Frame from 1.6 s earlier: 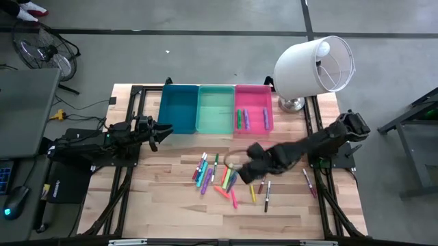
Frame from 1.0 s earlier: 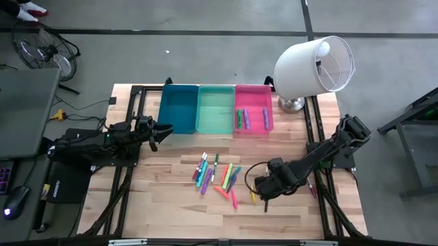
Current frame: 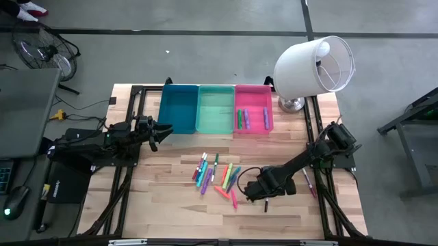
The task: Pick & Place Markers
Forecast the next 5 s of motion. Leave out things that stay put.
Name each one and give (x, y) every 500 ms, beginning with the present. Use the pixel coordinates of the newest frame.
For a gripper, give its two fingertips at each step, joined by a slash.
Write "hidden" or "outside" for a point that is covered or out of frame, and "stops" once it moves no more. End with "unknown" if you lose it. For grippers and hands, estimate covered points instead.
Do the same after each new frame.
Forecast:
black-capped white marker: (268, 196) (268, 196) (268, 196) (268, 197) (271, 189) (261, 168) (244, 146) (230, 127) (218, 112) (214, 115) (210, 118)
robot's right gripper: (266, 194)/(274, 193) (263, 195)/(270, 194) (266, 194)/(269, 194) (269, 193)/(270, 193) (273, 185)/(273, 185) (263, 170)/(264, 170) (234, 138)/(235, 138) (218, 110)/(219, 110) (217, 111)/(220, 111) (223, 117)/(229, 115) (268, 141)/(275, 138)

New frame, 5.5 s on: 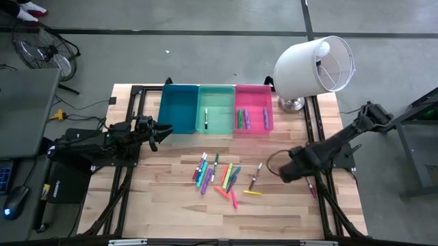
magenta-capped white marker: (309, 183) (309, 183) (309, 183) (309, 183) (308, 184) (306, 185) (304, 185) (299, 185) (283, 174) (257, 150) (230, 126)
robot's right gripper: (299, 175)/(305, 172) (309, 181)/(316, 178) (305, 183)/(312, 181) (303, 183)/(309, 181) (299, 184)/(305, 182) (297, 185)/(303, 182) (299, 184)/(302, 182) (299, 183)/(300, 182) (282, 176)/(282, 175) (247, 148)/(248, 148) (219, 116)/(220, 116)

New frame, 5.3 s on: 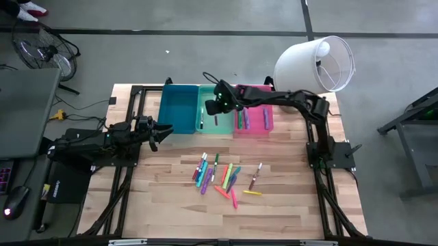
magenta-capped white marker: (214, 111) (216, 117) (219, 118) hidden hidden (230, 118) stops
robot's right gripper: (213, 110)/(214, 110) (213, 114)/(215, 113) (211, 113)/(216, 111) (220, 122)/(225, 119) (232, 144)/(236, 140) (248, 169)/(251, 164) (254, 182)/(255, 176) (249, 181)/(253, 178) (245, 173)/(251, 172) (251, 173)/(257, 174) (252, 177)/(258, 178)

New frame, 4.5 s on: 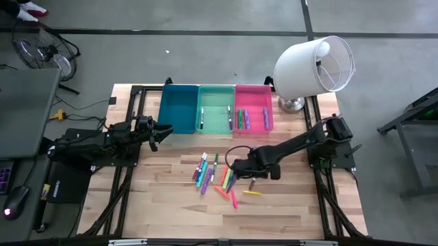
brown-capped white marker: (255, 176) (255, 176) (255, 176) (255, 177) (253, 178) (251, 163) (236, 142) (221, 121) (210, 111) (210, 116) (206, 118)
robot's right gripper: (251, 173)/(257, 174) (252, 177)/(258, 178) (251, 178)/(257, 179) (253, 179)/(255, 180) (253, 178)/(254, 178) (250, 162)/(251, 162) (231, 137)/(232, 137) (222, 115)/(223, 115) (206, 108)/(207, 108) (209, 116)/(211, 116) (207, 117)/(211, 116)

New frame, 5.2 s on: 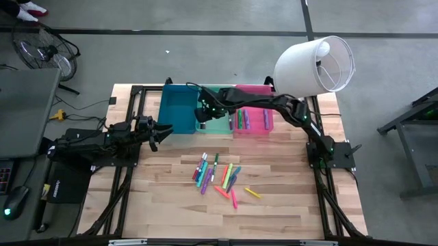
robot's right gripper: (207, 116)/(211, 115) (210, 124)/(213, 120) (222, 137)/(224, 131) (225, 151)/(227, 145) (226, 154)/(227, 148) (230, 163)/(231, 157) (251, 176)/(252, 171) (255, 187)/(257, 182) (251, 196)/(252, 191) (250, 195)/(252, 190) (248, 194)/(251, 189)

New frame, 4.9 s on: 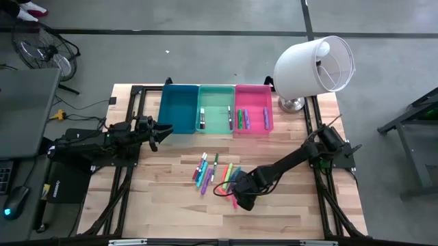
robot's right gripper: (248, 195)/(251, 190) (248, 192)/(251, 187) (248, 192)/(251, 187) (247, 192)/(250, 187) (248, 189)/(249, 188) (248, 189)/(249, 188) (251, 185)/(252, 184) stops

